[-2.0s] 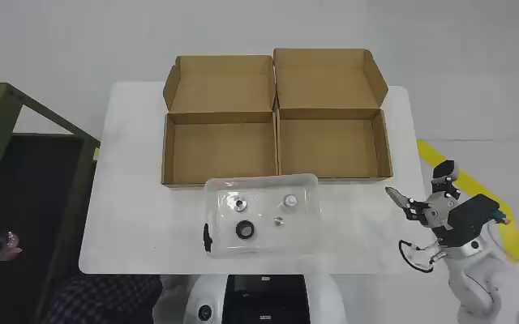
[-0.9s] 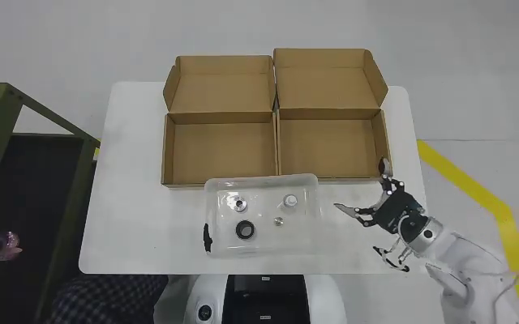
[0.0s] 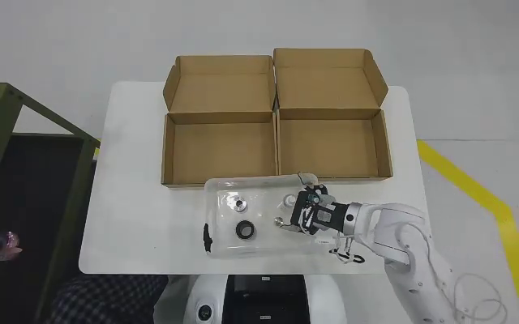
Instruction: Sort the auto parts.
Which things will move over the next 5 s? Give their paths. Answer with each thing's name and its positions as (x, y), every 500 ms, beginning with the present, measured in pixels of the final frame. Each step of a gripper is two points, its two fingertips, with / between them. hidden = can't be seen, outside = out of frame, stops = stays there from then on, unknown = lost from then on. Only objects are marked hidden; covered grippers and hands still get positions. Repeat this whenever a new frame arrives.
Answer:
white plastic bottle: (289, 202) (289, 202) (289, 202) (288, 202) (276, 202) (287, 178) (295, 164) (299, 153) (301, 144) (299, 141) (298, 139)
robot's right gripper: (281, 230)/(298, 176) (280, 233)/(293, 182) (281, 213)/(286, 194) (280, 212)/(284, 194) (269, 210)/(274, 190) (281, 182)/(288, 162) (292, 164)/(299, 148) (294, 154)/(303, 139) (297, 138)/(309, 125) (292, 135)/(304, 125) (291, 137)/(302, 127)

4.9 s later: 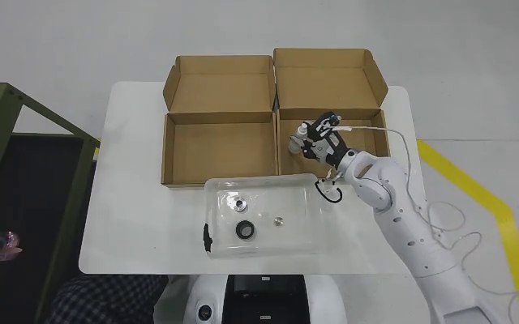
robot's right gripper: (290, 137)/(301, 127) (288, 142)/(302, 129) (283, 151)/(318, 114) (275, 191)/(304, 140) (271, 237)/(288, 183) (273, 242)/(286, 189) (273, 240)/(285, 192) (273, 233)/(282, 195) (274, 219)/(277, 209) (268, 217)/(270, 209) (261, 206)/(263, 197)

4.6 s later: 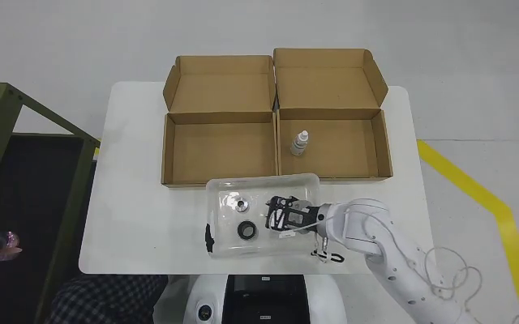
small silver-capped vial: hidden hidden hidden (315, 155) (311, 157) (307, 158) (314, 154) (323, 149) (327, 144) (325, 143) (322, 144)
robot's right gripper: (266, 216)/(268, 207) (264, 202)/(266, 193) (295, 165)/(299, 155) (313, 157)/(316, 146) (309, 159)/(313, 148) (298, 162)/(303, 152) (307, 156)/(313, 148) (316, 146)/(322, 140) (321, 142)/(327, 137) (318, 142)/(324, 137) (314, 144)/(320, 139)

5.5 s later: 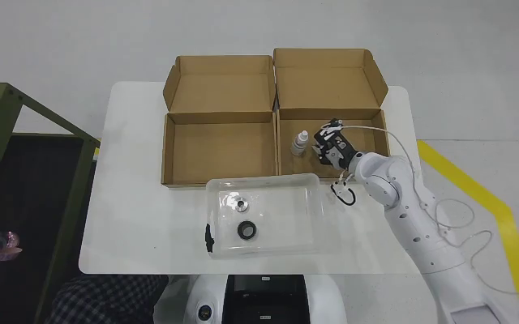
robot's right gripper: (312, 146)/(318, 141) (310, 148)/(322, 137) (314, 146)/(328, 131) (296, 177)/(308, 155) (275, 203)/(284, 179) (257, 227)/(262, 200) (250, 240)/(253, 208) (248, 244)/(251, 208) (248, 245)/(250, 209) (246, 241)/(248, 210) (243, 238)/(244, 216)

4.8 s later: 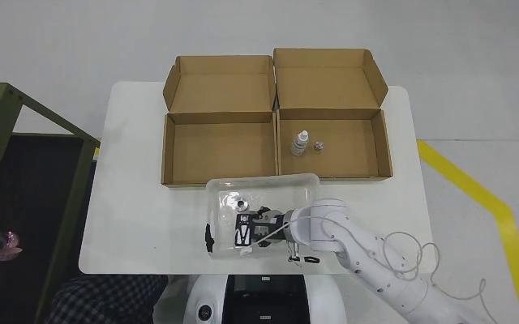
black cylindrical bushing: (247, 230) (246, 224) (247, 217) (254, 208) (264, 197) (273, 187) (280, 180) (273, 169) (265, 161) (259, 158) (254, 156)
robot's right gripper: (244, 238)/(245, 216) (243, 237)/(244, 214) (243, 230)/(245, 206) (248, 221)/(251, 196) (257, 211)/(262, 185) (268, 200)/(274, 173) (273, 192)/(280, 165) (268, 186)/(276, 161) (253, 168)/(262, 146) (249, 161)/(259, 142) (248, 164)/(258, 146)

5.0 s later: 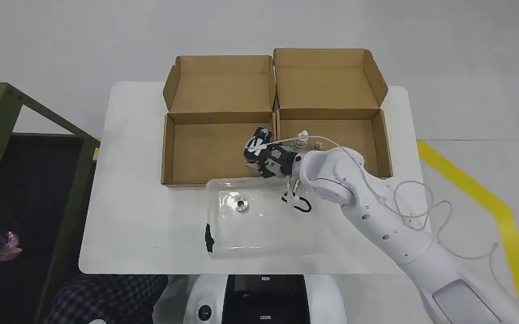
robot's right gripper: (248, 164)/(258, 146) (247, 167)/(257, 150) (247, 168)/(257, 151) (245, 172)/(261, 144) (236, 179)/(250, 143) (233, 219)/(242, 173) (236, 227)/(242, 185) (239, 230)/(243, 189) (237, 228)/(241, 192) (236, 224)/(240, 191) (237, 213)/(239, 198)

